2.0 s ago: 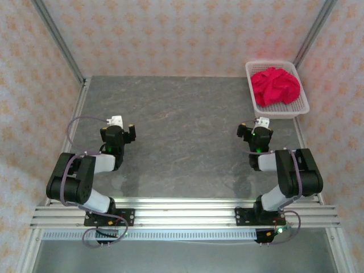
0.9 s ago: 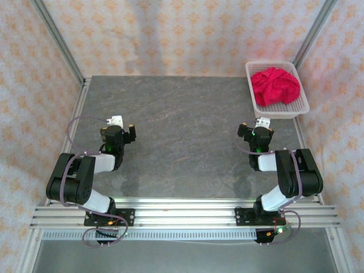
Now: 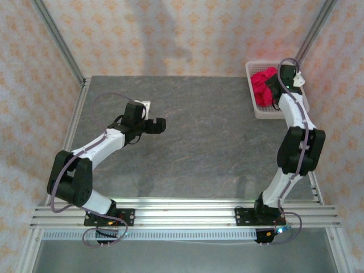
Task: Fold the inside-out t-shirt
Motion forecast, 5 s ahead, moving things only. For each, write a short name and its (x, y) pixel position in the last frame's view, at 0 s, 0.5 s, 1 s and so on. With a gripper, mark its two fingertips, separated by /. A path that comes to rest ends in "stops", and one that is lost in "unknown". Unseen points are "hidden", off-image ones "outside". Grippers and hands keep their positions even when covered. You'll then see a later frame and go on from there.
red t-shirt: (275, 86) (275, 87) (275, 87) (275, 89) (272, 90) (258, 99) (237, 114) (229, 119) (229, 119) (228, 119) (217, 118)
robot's left gripper: (144, 122)/(163, 123) (133, 127)/(152, 124) (119, 132)/(138, 123) (118, 134)/(135, 125) (124, 132)/(139, 125) (126, 132)/(139, 126) (128, 133)/(143, 127) (159, 144)/(172, 140) (189, 134)/(200, 131) (196, 134)/(197, 134) (159, 125)/(160, 125)
robot's right gripper: (273, 83)/(285, 98) (262, 92)/(269, 104) (269, 95)/(270, 95) (287, 69)/(288, 69) (290, 35)/(291, 35) (242, 36)/(242, 36) (191, 94)/(199, 97) (235, 112)/(246, 119) (239, 126)/(250, 133) (246, 125)/(259, 134) (248, 123)/(260, 131)

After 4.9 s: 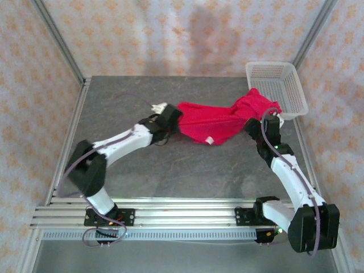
red t-shirt: (224, 118) (187, 119) (177, 119) (167, 120) (158, 121) (158, 121) (158, 121) (158, 121) (158, 121) (158, 120) (162, 118)
white plastic basket: (276, 91) (260, 95) (259, 95) (257, 95) (256, 95) (259, 93) (260, 92) (276, 91) stops
robot's left gripper: (170, 126)/(171, 125) (137, 135)/(137, 135) (144, 134)/(145, 134) (117, 112)/(117, 112) (104, 122)/(104, 122) (118, 137)/(118, 137) (119, 137)/(120, 136) (119, 138)/(120, 138) (116, 139)/(116, 139) (116, 140)/(116, 139) (110, 119)/(111, 119)
robot's right gripper: (251, 123)/(264, 133) (228, 120)/(241, 128) (241, 118)/(254, 128) (269, 109)/(279, 122) (275, 109)/(285, 120) (215, 94)/(228, 102) (208, 97)/(221, 105) (223, 98)/(233, 106) (172, 102)/(183, 107) (170, 101)/(171, 102) (190, 78)/(190, 78)

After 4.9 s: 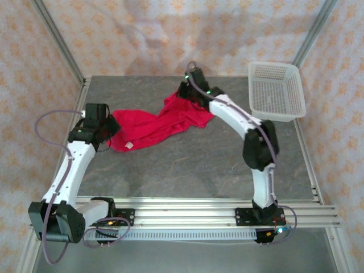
red t-shirt: (160, 120) (173, 109) (177, 124) (178, 131) (178, 130) (177, 130) (177, 130) (177, 125) (178, 123) (181, 123) (184, 123)
robot's left gripper: (113, 127)/(114, 127) (90, 89)/(91, 89) (76, 83)/(76, 82) (114, 83)/(120, 79) (119, 134)/(126, 130) (129, 149)/(135, 145) (130, 149)/(135, 146) (125, 134)/(126, 134) (124, 135)/(129, 133) (130, 123)/(136, 120) (130, 120)/(135, 118)
robot's right gripper: (181, 90)/(181, 90) (229, 45)/(229, 45) (259, 41)/(260, 41) (225, 58)/(229, 59) (202, 111)/(214, 112) (187, 169)/(196, 169) (181, 175)/(190, 176) (198, 142)/(198, 142) (241, 112)/(241, 112) (240, 112)/(240, 112) (236, 112)/(236, 112)

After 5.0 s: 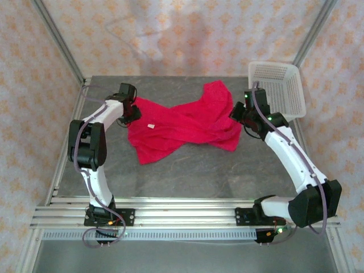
red t-shirt: (184, 123) (184, 123) (183, 116) (181, 104) (179, 92) (179, 116) (180, 134) (179, 131) (175, 130) (178, 136) (179, 136)
robot's left gripper: (130, 120)/(135, 118) (133, 125)/(133, 125) (129, 115)/(129, 114) (103, 69)/(104, 69) (53, 58)/(53, 58) (104, 59)/(104, 59) (117, 85)/(129, 80) (136, 125)/(145, 121) (145, 151)/(153, 147) (186, 135)/(196, 134) (159, 130)/(166, 128)
robot's right gripper: (236, 112)/(236, 112) (233, 113)/(233, 113) (235, 108)/(235, 108) (258, 60)/(258, 61) (297, 52)/(297, 52) (253, 46)/(253, 46) (219, 56)/(230, 61) (206, 132)/(218, 135) (197, 103)/(206, 107) (189, 94)/(200, 98) (210, 119)/(217, 121)

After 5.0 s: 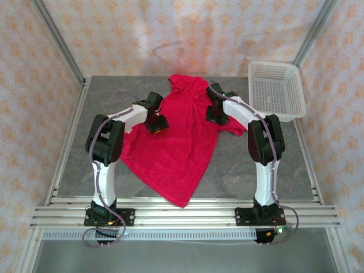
red t-shirt: (179, 136) (183, 140) (185, 142) (185, 142) (186, 139) (186, 134) (186, 129) (187, 126) stops
robot's left gripper: (159, 130)/(165, 128) (154, 146)/(160, 143) (154, 109)/(161, 105) (138, 111)/(145, 106) (130, 94)/(130, 93) (113, 101)/(121, 94) (148, 126)/(157, 121) (150, 119)/(158, 115) (161, 135)/(170, 131) (164, 141)/(174, 138) (164, 139)/(174, 136)
robot's right gripper: (210, 120)/(217, 122) (207, 101)/(213, 104) (205, 101)/(213, 103) (194, 124)/(203, 127) (203, 138)/(205, 138) (202, 129)/(209, 131) (210, 124)/(217, 127) (212, 110)/(220, 112) (231, 148)/(236, 151) (236, 161)/(243, 166) (236, 163)/(243, 169)

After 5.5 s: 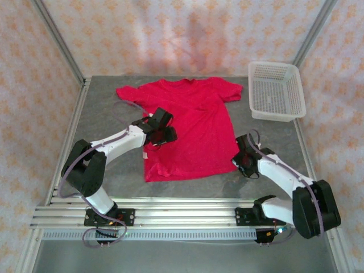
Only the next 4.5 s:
robot's left gripper: (163, 139)/(173, 136) (179, 143)/(191, 144) (200, 148)/(212, 158) (209, 145)/(219, 157) (194, 139)/(202, 147) (191, 139)/(191, 140) (179, 138)/(179, 139) (195, 117)/(196, 117) stops
robot's right gripper: (239, 165)/(240, 165) (239, 154)/(239, 155) (237, 139)/(238, 140) (238, 139)/(239, 139) (246, 142)/(247, 142) (246, 143)/(246, 144) (246, 136)/(246, 137) (256, 128)/(257, 129) (209, 154)/(210, 155) (195, 148)/(195, 149)

